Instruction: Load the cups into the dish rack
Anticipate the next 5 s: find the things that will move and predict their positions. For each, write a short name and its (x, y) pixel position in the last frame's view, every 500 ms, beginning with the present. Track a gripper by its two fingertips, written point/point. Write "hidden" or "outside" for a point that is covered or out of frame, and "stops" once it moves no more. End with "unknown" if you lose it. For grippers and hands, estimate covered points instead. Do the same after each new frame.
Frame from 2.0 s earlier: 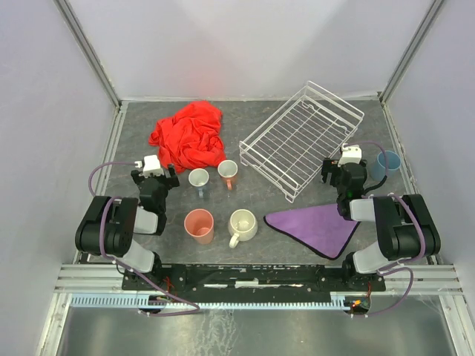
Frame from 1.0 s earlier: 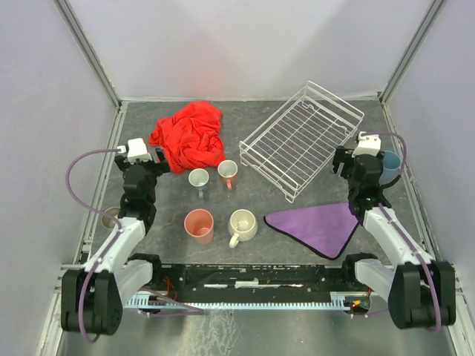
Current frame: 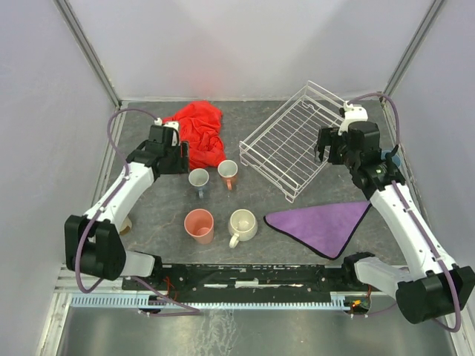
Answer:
small blue-grey mug: (199, 181) (199, 181) (199, 180) (200, 160) (223, 134) (241, 118) (243, 117) (243, 118) (241, 119) (266, 106) (287, 89)
robot's left gripper: (170, 169)/(188, 168) (182, 177)/(196, 177) (188, 179)/(192, 179) (190, 169)/(190, 169) (214, 129)/(215, 129) (233, 119)/(233, 119) (236, 120)/(236, 120) (236, 122)/(236, 121) (235, 124)/(235, 123) (223, 140)/(231, 131) (217, 140)/(227, 131)
robot's right gripper: (316, 148)/(342, 148) (313, 145)/(339, 144) (312, 142)/(339, 141) (295, 138)/(319, 136) (268, 132)/(276, 144) (254, 131)/(253, 145) (247, 129)/(245, 140) (241, 127)/(240, 134) (239, 130)/(238, 133) (262, 115)/(263, 118) (282, 97)/(285, 98)

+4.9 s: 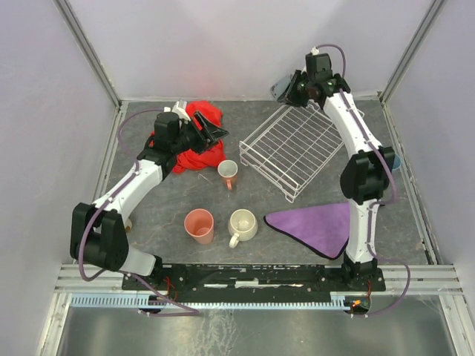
small blue-grey mug: (284, 89) (309, 93) hidden hidden hidden hidden hidden hidden (307, 102) (307, 102) hidden
small orange mug: (228, 174) (228, 174) (228, 174) (228, 174) (228, 174) (228, 174) (228, 174) (228, 174) (228, 173) (230, 171) (214, 154)
robot's left gripper: (218, 141)/(228, 132) (218, 135)/(228, 127) (218, 137)/(228, 129) (216, 136)/(227, 128) (216, 136)/(226, 128) (215, 138)/(226, 130) (204, 154)/(215, 148) (206, 166)/(218, 162) (214, 164)/(225, 163) (220, 168)/(225, 167) (212, 163)/(213, 163)
robot's right gripper: (280, 99)/(283, 101) (306, 104)/(309, 105) (310, 109)/(313, 109) (307, 112)/(310, 113) (306, 111)/(310, 111) (300, 114)/(313, 115) (303, 113)/(318, 114) (305, 106)/(321, 108) (306, 102)/(322, 105) (304, 107)/(320, 109) (280, 110)/(295, 113)

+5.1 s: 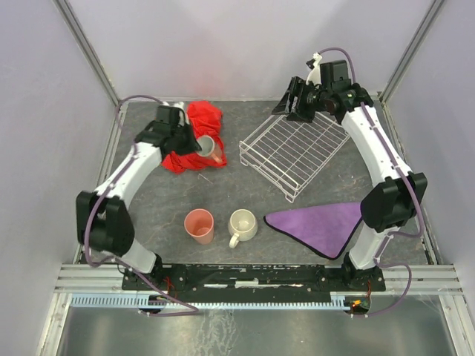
small orange mug: (209, 148) (225, 115) (226, 108) (227, 110) (227, 111) (232, 109) (270, 105) (311, 103) (324, 107) (328, 110) (325, 111)
robot's left gripper: (201, 150)/(202, 149) (217, 118)/(217, 118) (218, 110)/(218, 110) (219, 113)/(219, 113) (219, 114)/(219, 114) (217, 114)/(219, 112) (211, 123)/(218, 117) (211, 125)/(218, 119) (211, 127)/(219, 122) (208, 123)/(216, 117) (206, 123)/(214, 117)
robot's right gripper: (273, 111)/(287, 118) (241, 106)/(242, 124) (239, 101)/(237, 119) (228, 114)/(228, 124) (225, 117)/(225, 123) (225, 118)/(225, 122) (267, 110)/(268, 114) (311, 116)/(315, 117) (325, 117)/(329, 118) (330, 119)/(333, 120) (325, 122)/(329, 122)

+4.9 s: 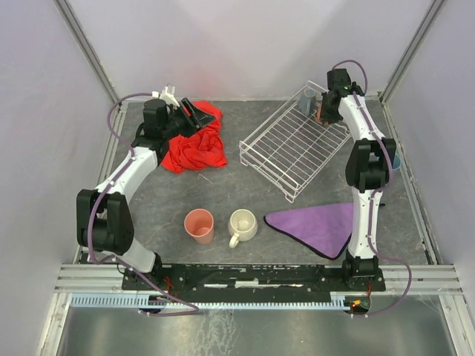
tall pink cup: (200, 226) (200, 226) (200, 226) (200, 226) (200, 226) (200, 226) (200, 226) (200, 226) (200, 226) (200, 226) (202, 202)
robot's left gripper: (206, 124)/(214, 117) (203, 121)/(211, 115) (203, 121)/(211, 114) (203, 121)/(211, 115) (202, 127)/(210, 121) (200, 138)/(210, 132) (200, 161)/(213, 158) (187, 189)/(202, 188) (177, 214)/(193, 212) (180, 221)/(192, 220) (187, 214)/(187, 214)
robot's right gripper: (326, 122)/(329, 122) (324, 120)/(328, 120) (323, 120)/(329, 121) (324, 124)/(336, 125) (321, 124)/(334, 125) (325, 121)/(340, 124) (305, 145)/(322, 145) (299, 150)/(317, 150) (293, 148)/(310, 148) stops

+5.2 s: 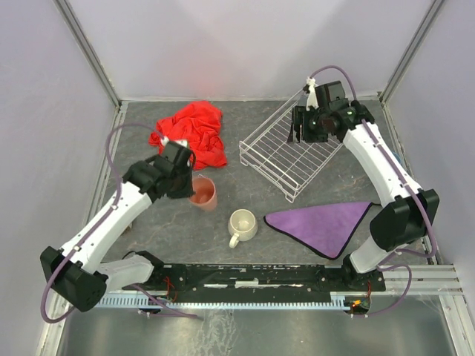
tall pink cup: (203, 193) (219, 139) (235, 121) (237, 117) (237, 118) (237, 118) (255, 114) (286, 114) (312, 126) (329, 127) (339, 119)
robot's left gripper: (190, 193)/(190, 193) (209, 140)/(209, 140) (223, 125)/(223, 125) (224, 123)/(224, 123) (224, 124)/(224, 124) (224, 124)/(224, 124) (220, 129)/(225, 121) (216, 136)/(222, 127) (215, 140)/(222, 131) (214, 143)/(221, 135) (213, 145)/(221, 137)
robot's right gripper: (289, 141)/(306, 141) (283, 131)/(294, 143) (273, 123)/(275, 143) (261, 110)/(255, 131) (258, 109)/(252, 128) (254, 112)/(249, 127) (271, 105)/(267, 119) (294, 101)/(302, 111) (319, 121)/(335, 127) (330, 115)/(348, 119) (339, 106)/(357, 109)

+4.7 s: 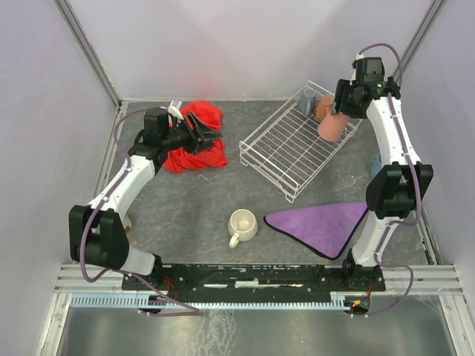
tall pink cup: (334, 123) (342, 117) stops
robot's left gripper: (214, 144)/(221, 135) (213, 145)/(220, 137) (211, 145)/(219, 136) (211, 145)/(219, 137) (211, 144)/(219, 136) (210, 145)/(218, 137) (206, 155)/(215, 149) (217, 192)/(230, 192) (223, 209)/(236, 212) (226, 210)/(238, 214) (231, 215)/(231, 215)
robot's right gripper: (334, 112)/(352, 116) (340, 105)/(358, 107) (342, 110)/(360, 111) (341, 109)/(359, 111) (340, 110)/(357, 111) (337, 113)/(361, 115) (343, 102)/(369, 106) (342, 108)/(369, 113) (340, 123)/(368, 128) stops

